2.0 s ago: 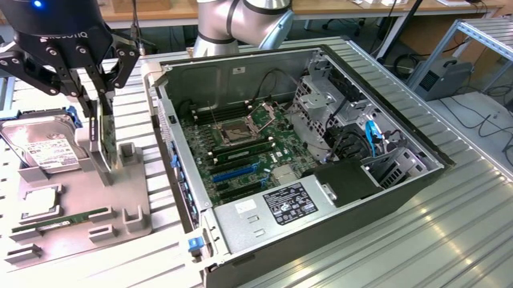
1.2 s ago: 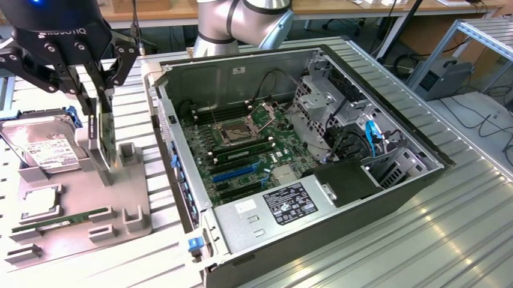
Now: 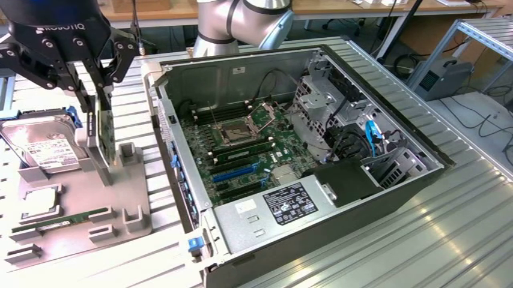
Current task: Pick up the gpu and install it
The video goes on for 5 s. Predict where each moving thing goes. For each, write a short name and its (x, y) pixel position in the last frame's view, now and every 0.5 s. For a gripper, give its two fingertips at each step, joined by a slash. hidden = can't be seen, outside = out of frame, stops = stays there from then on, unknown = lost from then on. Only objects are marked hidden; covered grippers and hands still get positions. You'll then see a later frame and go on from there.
graphics card: (103, 127) (102, 126) (102, 125) (101, 124) (101, 122) (100, 121) (100, 120) (99, 119) stops
gripper: (105, 106)/(91, 108) (105, 104)/(90, 106) (104, 103)/(90, 105) (104, 102)/(89, 104) (103, 101)/(89, 102) (103, 99)/(88, 101) (102, 98)/(88, 100) (102, 97)/(87, 99) stops

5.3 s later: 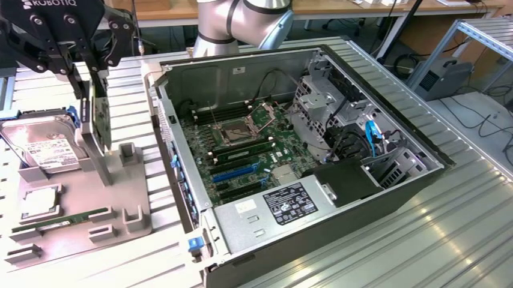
graphics card: (97, 115) (96, 113) (95, 112) (97, 112) (99, 111) (104, 110) (109, 109) (113, 108) (117, 108) (121, 107) (125, 106)
gripper: (100, 92)/(85, 94) (100, 91)/(84, 93) (99, 90)/(84, 92) (100, 90)/(85, 92) (103, 89)/(88, 91) (108, 89)/(93, 91) (114, 88)/(99, 90) (118, 87)/(103, 89) (121, 87)/(107, 89) (125, 86)/(110, 88) (128, 86)/(114, 88)

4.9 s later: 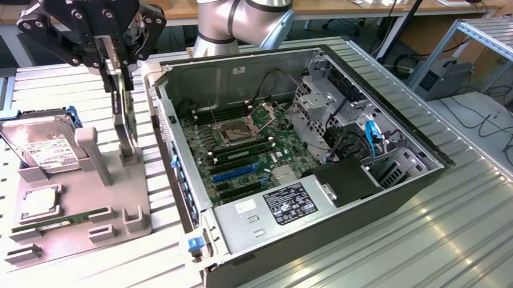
graphics card: (124, 106) (129, 105) (133, 104) (137, 104) (141, 103) (146, 102) (152, 101) (157, 100) (163, 100) (169, 99) (174, 98)
gripper: (127, 86)/(113, 88) (133, 85)/(118, 87) (137, 85)/(122, 86) (141, 84)/(127, 86) (145, 84)/(131, 85) (150, 83)/(136, 85) (154, 83)/(141, 84) (161, 82)/(147, 83) (166, 81)/(153, 83) (173, 80)/(160, 82) (178, 80)/(166, 81)

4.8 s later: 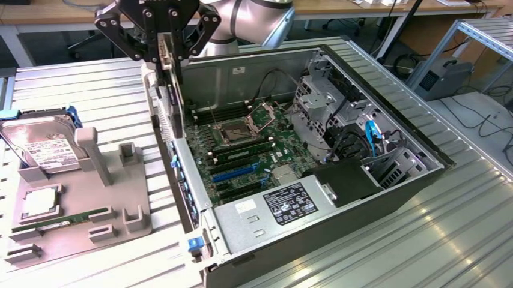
graphics card: (172, 98) (178, 98) (183, 98) (188, 97) (194, 97) (197, 97) (200, 97) (203, 97) (205, 97) (208, 96) (210, 96)
gripper: (176, 80)/(164, 82) (181, 80)/(169, 81) (186, 80)/(174, 82) (192, 81)/(180, 82) (196, 81)/(184, 82) (199, 81)/(188, 82) (202, 81)/(190, 82) (204, 81)/(192, 82) (206, 81)/(195, 82) (208, 81)/(197, 83) (210, 81)/(199, 83)

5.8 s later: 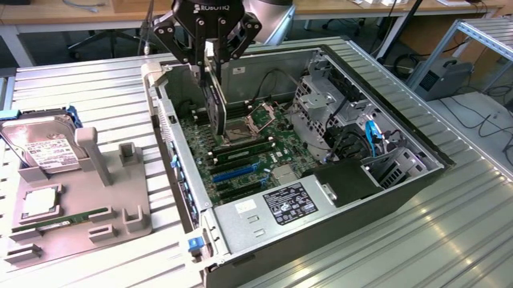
graphics card: (213, 96) (217, 96) (220, 96) (222, 96) (225, 97) (227, 97) (230, 97) (234, 97) (238, 98) (243, 98) (247, 98)
gripper: (215, 82)/(204, 83) (217, 82)/(206, 83) (220, 82)/(209, 83) (223, 82)/(212, 83) (225, 82)/(214, 83) (227, 82)/(217, 83) (229, 82)/(219, 84) (233, 83)/(222, 84) (237, 83)/(227, 84) (242, 83)/(232, 84) (245, 84)/(235, 85)

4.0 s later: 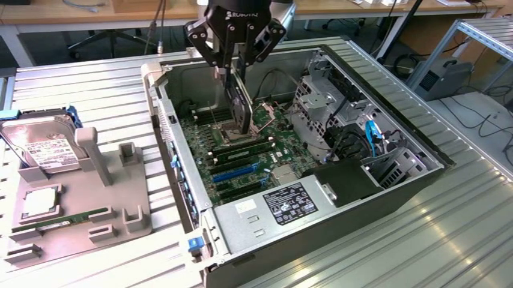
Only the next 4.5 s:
graphics card: (238, 98) (243, 98) (247, 98) (250, 99) (252, 99) (264, 99) (276, 99) (277, 100) stops
gripper: (237, 83)/(227, 84) (242, 83)/(232, 84) (245, 84)/(235, 85) (248, 84)/(238, 86) (250, 85)/(240, 86) (254, 86)/(245, 87) (276, 89)/(267, 90) (279, 91)/(271, 93) stops

